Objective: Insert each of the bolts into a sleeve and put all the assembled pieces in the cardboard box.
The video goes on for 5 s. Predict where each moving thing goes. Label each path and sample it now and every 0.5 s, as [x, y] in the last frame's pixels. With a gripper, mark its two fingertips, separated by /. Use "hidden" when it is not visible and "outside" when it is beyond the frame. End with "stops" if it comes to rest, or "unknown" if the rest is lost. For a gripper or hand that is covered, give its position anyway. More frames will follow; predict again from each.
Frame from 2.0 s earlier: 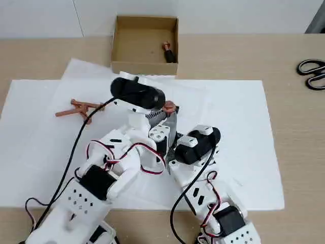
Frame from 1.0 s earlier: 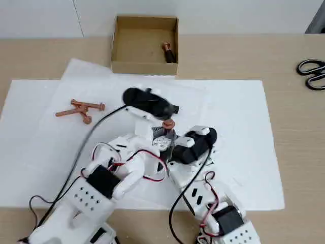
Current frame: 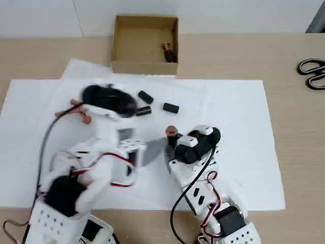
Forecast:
copper bolt: [172, 136] [195, 101] [186, 57] hidden hidden [163, 44] [165, 48] stops
black sleeve: [173, 141] [194, 106] [185, 62] hidden hidden hidden [164, 52] stops
left gripper: [133, 129]/[166, 139] [62, 131]/[98, 135] [40, 136]/[77, 138] [40, 137]/[77, 138] [41, 137]/[78, 139] [41, 137]/[78, 140] [44, 138]/[80, 140] [43, 135]/[79, 136] [40, 133]/[78, 133] [37, 131]/[76, 131] [37, 131]/[76, 131]
right gripper: [167, 140]/[178, 134] [187, 102]/[200, 101] [178, 59]/[191, 58] [160, 41]/[171, 39] [155, 42]/[174, 40] [156, 42]/[184, 41] [158, 76]/[180, 75] [157, 92]/[175, 103] [159, 97]/[175, 108] [161, 103]/[175, 113] [166, 104]/[173, 113]

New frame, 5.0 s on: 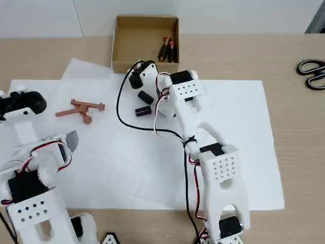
copper bolt: [89, 105] [89, 105] [89, 105] [89, 105] [89, 104] [88, 104] [87, 103] [89, 95] [91, 86] [101, 83] [123, 87]
black sleeve: hidden hidden hidden hidden hidden hidden hidden hidden hidden [182, 118] [177, 127]
left gripper: [37, 131]/[76, 131] [37, 131]/[76, 131] [56, 115]/[83, 121] [76, 99]/[91, 111] [88, 92]/[94, 105] [90, 96]/[93, 106] [91, 101]/[91, 107] [90, 96]/[94, 100] [89, 90]/[96, 93] [97, 89]/[106, 90] [120, 92]/[130, 93]
right gripper: [166, 104]/[173, 113] [165, 97]/[172, 105] [165, 97]/[172, 106] [165, 98]/[172, 107] [166, 99]/[172, 107] [166, 99]/[172, 107] [166, 99]/[172, 107] [170, 107]/[178, 109] [175, 116]/[185, 111] [175, 123]/[187, 115] [170, 129]/[182, 122]

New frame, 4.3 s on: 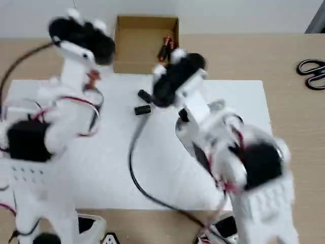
copper bolt: [92, 81] [114, 85] [136, 90] [155, 101] [161, 104] [160, 105] [160, 106] [161, 108] [160, 117] [164, 130] [169, 135]
black sleeve: [184, 115] [179, 124] [174, 133] [172, 135] [171, 136] [170, 138] stops
left gripper: [88, 87]/[97, 89] [111, 90]/[120, 92] [134, 93]/[144, 94] [151, 104]/[161, 104] [158, 106]/[167, 106] [157, 107]/[166, 107] [157, 107]/[166, 108] [157, 109]/[166, 110] [157, 119]/[167, 120] [158, 129]/[168, 131] [115, 127]/[147, 132]
right gripper: [178, 121]/[189, 112] [172, 127]/[184, 119] [166, 133]/[179, 127] [165, 134]/[177, 128] [163, 136]/[175, 130] [162, 137]/[174, 131] [161, 138]/[172, 132] [160, 140]/[172, 133] [160, 140]/[172, 134] [160, 140]/[172, 133] [161, 136]/[175, 132]

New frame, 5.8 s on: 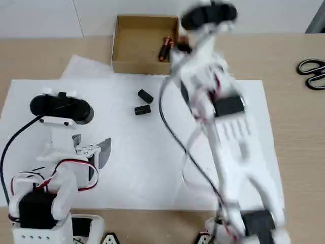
copper bolt: [183, 44] [160, 18] hidden hidden hidden [158, 53] stops
black sleeve: [183, 48] [160, 22] hidden hidden hidden [158, 56] stops
left gripper: [80, 134]/[111, 138] [67, 135]/[99, 136] [67, 137]/[99, 137] [68, 138]/[99, 138] [68, 138]/[99, 138] [57, 142]/[87, 139] [16, 156]/[45, 144] [11, 159]/[39, 146] stops
right gripper: [175, 49]/[189, 46] [152, 20]/[166, 19] [150, 27]/[169, 26] [148, 33]/[172, 34] [144, 52]/[168, 51] [136, 77]/[156, 79] [131, 94]/[147, 106] [135, 102]/[146, 115] [136, 102]/[146, 116] [136, 103]/[145, 116] [138, 104]/[144, 117]

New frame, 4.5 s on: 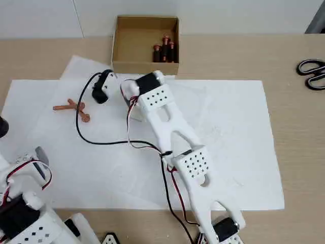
black sleeve: hidden hidden hidden [142, 109] [142, 109] [142, 109] [143, 118] [144, 126] [145, 137] [145, 141] [145, 141]
right gripper: [136, 103]/[145, 116] [138, 104]/[144, 117] [139, 104]/[144, 116] [135, 99]/[143, 109] [137, 94]/[148, 103] [146, 91]/[156, 100] [143, 96]/[153, 106] [140, 101]/[151, 111] [140, 103]/[151, 114] [142, 104]/[153, 115] [136, 124]/[148, 136]

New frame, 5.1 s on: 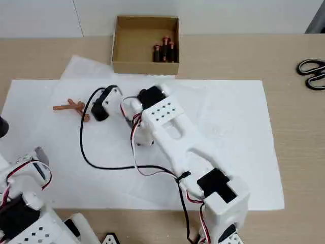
left gripper: [11, 159]/[39, 146] [11, 159]/[40, 147] [11, 159]/[40, 147] [11, 159]/[40, 147] [11, 159]/[40, 147] [11, 159]/[40, 147] [11, 159]/[40, 147] [11, 159]/[40, 147] [11, 159]/[40, 147] [11, 159]/[40, 147] [17, 156]/[47, 148]
right gripper: [135, 129]/[147, 141] [138, 134]/[146, 146] [142, 136]/[146, 146] [152, 128]/[156, 138] [178, 103]/[182, 112] [193, 97]/[197, 107] [193, 101]/[197, 110] [192, 108]/[195, 117] [187, 112]/[190, 121] [184, 112]/[187, 121] [185, 111]/[187, 120]

